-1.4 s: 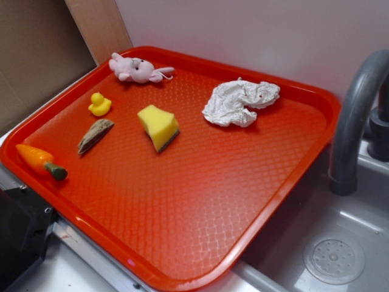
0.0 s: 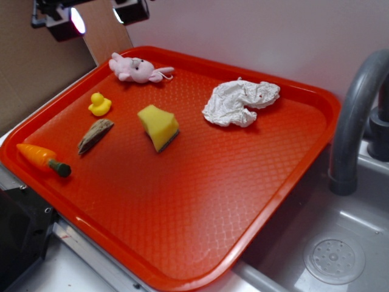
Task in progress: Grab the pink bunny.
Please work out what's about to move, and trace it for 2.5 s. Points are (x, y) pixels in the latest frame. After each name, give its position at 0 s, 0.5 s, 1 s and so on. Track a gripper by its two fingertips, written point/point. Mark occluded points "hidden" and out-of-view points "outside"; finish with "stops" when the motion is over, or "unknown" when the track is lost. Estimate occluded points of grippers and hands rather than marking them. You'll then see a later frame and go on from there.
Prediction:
pink plush bunny: (137, 69) (137, 69) (137, 69) (137, 70) (133, 71) (122, 50)
robot's right gripper: (91, 31)/(142, 19) (115, 33)/(159, 17) (114, 54)/(153, 43) (124, 65)/(161, 54) (133, 77)/(164, 66) (140, 41)/(169, 38)

